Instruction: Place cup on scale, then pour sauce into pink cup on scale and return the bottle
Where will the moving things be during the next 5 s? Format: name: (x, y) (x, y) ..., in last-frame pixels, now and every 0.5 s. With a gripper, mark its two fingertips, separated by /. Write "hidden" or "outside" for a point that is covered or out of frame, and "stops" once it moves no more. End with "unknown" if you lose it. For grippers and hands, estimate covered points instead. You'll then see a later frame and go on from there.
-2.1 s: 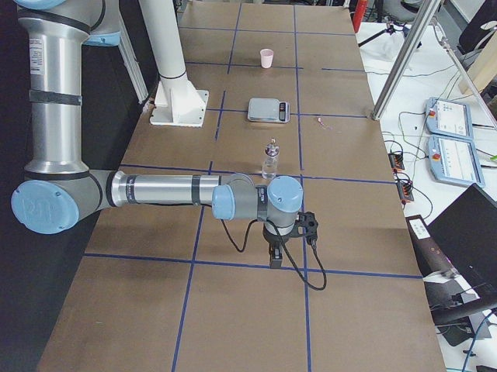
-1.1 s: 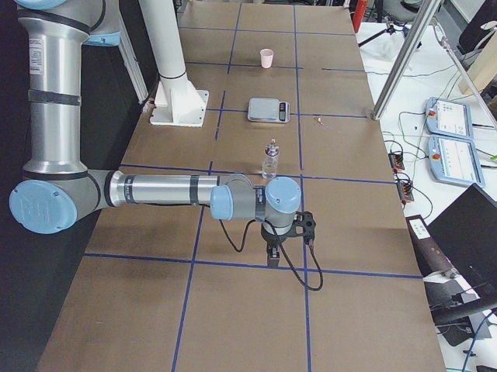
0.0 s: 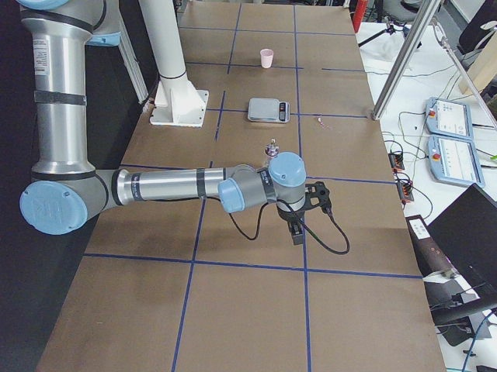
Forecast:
pink cup: (266, 58) (266, 58) (266, 58) (266, 58) (266, 58) (266, 58) (271, 62) (277, 67) (283, 72) (275, 88) (272, 95)
robot's left gripper: outside/(304, 2) (304, 11)/(297, 17) (285, 36)/(279, 42) (277, 45)/(272, 51) (273, 50)/(269, 54) (272, 52)/(270, 55) (273, 52)/(272, 53) (282, 53)/(282, 53) (286, 65)/(286, 65) (278, 82)/(278, 83) (275, 89)/(275, 89)
robot's right gripper: (290, 215)/(296, 240) (291, 214)/(298, 239) (288, 216)/(294, 241) (287, 217)/(293, 242) (286, 218)/(292, 243) (284, 219)/(290, 244) stops

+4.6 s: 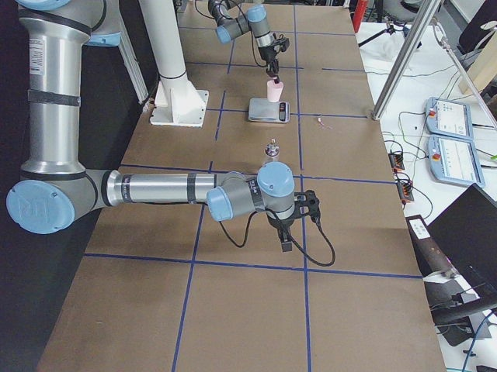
robot's left gripper: (278, 84)/(278, 84) (275, 89)/(275, 89) (273, 90)/(273, 90) (273, 89)/(272, 92) (278, 76)/(273, 84) (298, 47)/(291, 56) (310, 5)/(301, 15) outside outside stops
robot's right gripper: (281, 220)/(286, 246) (281, 220)/(286, 245) (281, 220)/(286, 245) (282, 220)/(287, 245) (283, 215)/(288, 241) (285, 196)/(290, 222) (282, 167)/(283, 191) (271, 143)/(270, 165) (252, 137)/(251, 158) (244, 142)/(242, 160) (251, 149)/(250, 167)

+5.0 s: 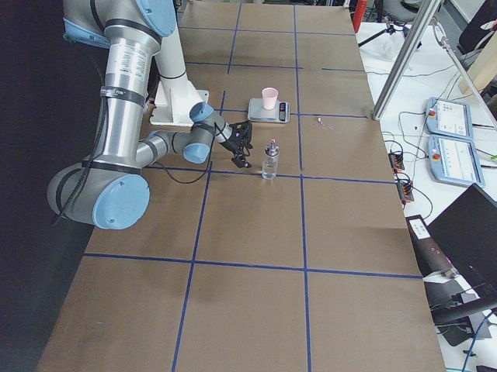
clear glass sauce bottle: (270, 161) (270, 161) (270, 161) (270, 161) (270, 161) (273, 157) (277, 153) (280, 149) (284, 143) (284, 133) (284, 121)
robot's right gripper: (251, 149)/(250, 167) (258, 155)/(257, 172) (262, 155)/(262, 172) (266, 154)/(267, 170) (272, 153)/(273, 169) (274, 155)/(274, 170) (277, 156)/(278, 167) (285, 144)/(286, 154) (289, 136)/(291, 147) (288, 137)/(291, 146) (289, 125)/(293, 130)

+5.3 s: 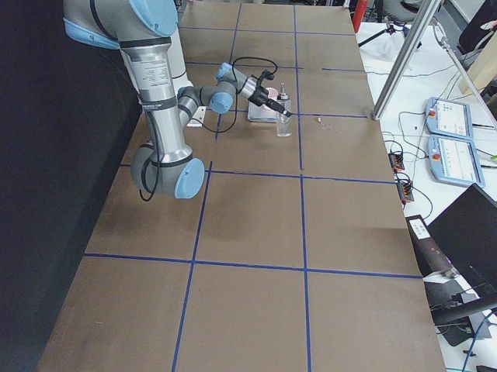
clear glass sauce bottle: (283, 114) (281, 105) (282, 105) (283, 106) (284, 104) stops
robot's right gripper: (286, 114)/(290, 116) (282, 106)/(287, 103) (284, 109)/(289, 102) (286, 109)/(291, 100) (285, 107)/(289, 96) (286, 106)/(289, 94) stops

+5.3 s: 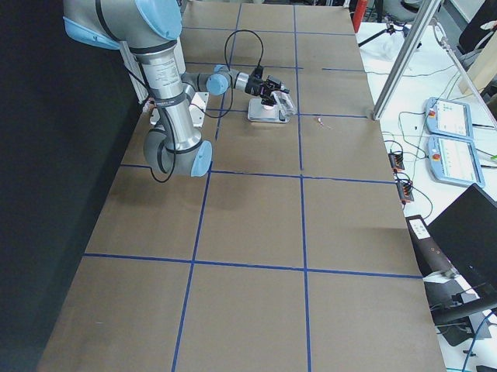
clear glass sauce bottle: (283, 102) (280, 103) (277, 105) (275, 116) (273, 131) (271, 147) (270, 152) (269, 156) stops
robot's right gripper: (286, 104)/(289, 94) (281, 103)/(285, 101) (280, 101)/(282, 105) (279, 119)/(280, 128) (276, 137)/(276, 147) (275, 144)/(274, 155) (275, 150)/(274, 161) (275, 152)/(273, 163) (275, 155)/(273, 165) (274, 153)/(272, 167) (271, 152)/(269, 166)

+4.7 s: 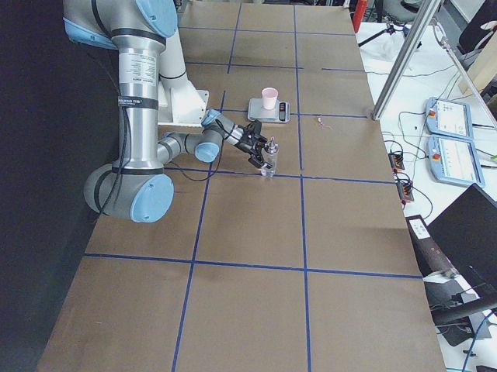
robot's right gripper: (273, 152)/(271, 167) (267, 152)/(265, 167) (258, 151)/(257, 166) (248, 156)/(249, 171) (257, 171)/(260, 188) (264, 188)/(270, 209) (267, 207)/(273, 232) (246, 232)/(244, 258) (241, 239)/(238, 265) stops

